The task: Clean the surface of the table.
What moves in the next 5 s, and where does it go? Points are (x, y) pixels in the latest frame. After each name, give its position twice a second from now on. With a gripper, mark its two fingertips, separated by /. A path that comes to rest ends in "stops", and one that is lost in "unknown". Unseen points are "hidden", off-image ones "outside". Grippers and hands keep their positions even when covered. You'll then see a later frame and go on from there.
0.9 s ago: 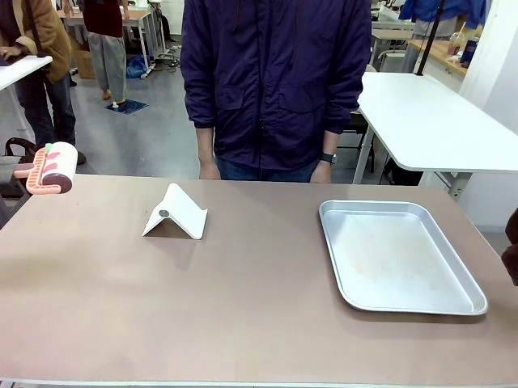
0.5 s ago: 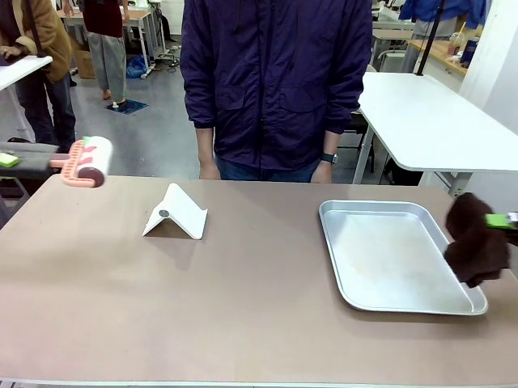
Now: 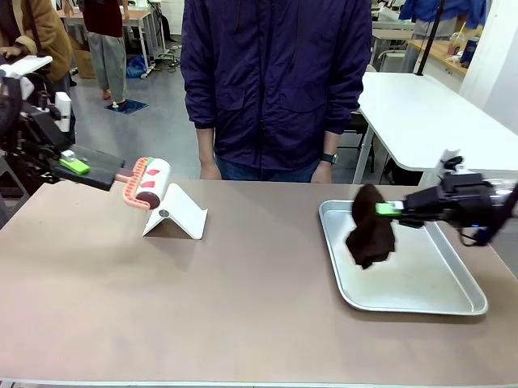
pink lint roller with black handle: (120, 176) (147, 193) (146, 191) (169, 194) (181, 194) (183, 198) (181, 204) stops
dark brown cloth: (371, 229) (328, 232) (325, 233) (305, 237) (290, 242) (292, 238) (292, 237) (290, 238) (288, 241) (289, 244) (291, 250)
robot's left gripper: (86, 174)/(85, 181) (114, 187)/(113, 193) (110, 185)/(108, 192) (150, 182)/(146, 188) (162, 180)/(156, 184) (168, 187)/(161, 191) (166, 191)/(159, 194) (168, 194)/(161, 197) (168, 195)/(161, 198) (173, 192)/(155, 199) (173, 191)/(150, 200)
robot's right gripper: (373, 213)/(374, 210) (334, 217)/(335, 214) (334, 218)/(335, 215) (299, 227)/(298, 225) (289, 227)/(288, 225) (291, 224)/(290, 222) (291, 223)/(290, 222) (289, 226)/(287, 224) (287, 228)/(286, 226) (294, 234)/(286, 223) (295, 239)/(288, 230)

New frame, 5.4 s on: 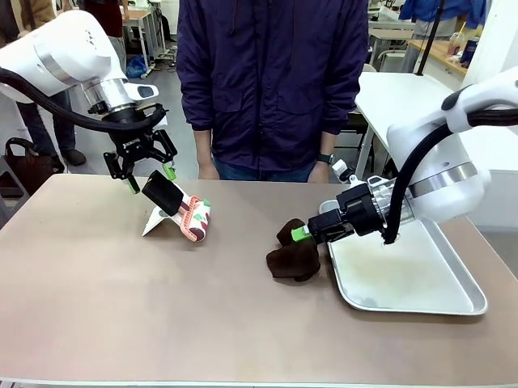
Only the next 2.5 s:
robot's left gripper: (173, 182)/(141, 194) (157, 173)/(122, 186) (119, 160)/(88, 182) (98, 151)/(83, 182) (86, 144)/(80, 177) (89, 140)/(82, 173)
robot's right gripper: (305, 243)/(292, 235) (320, 230)/(304, 232) (358, 226)/(344, 220) (411, 208)/(416, 181) (429, 202)/(440, 172) (429, 204)/(439, 173)

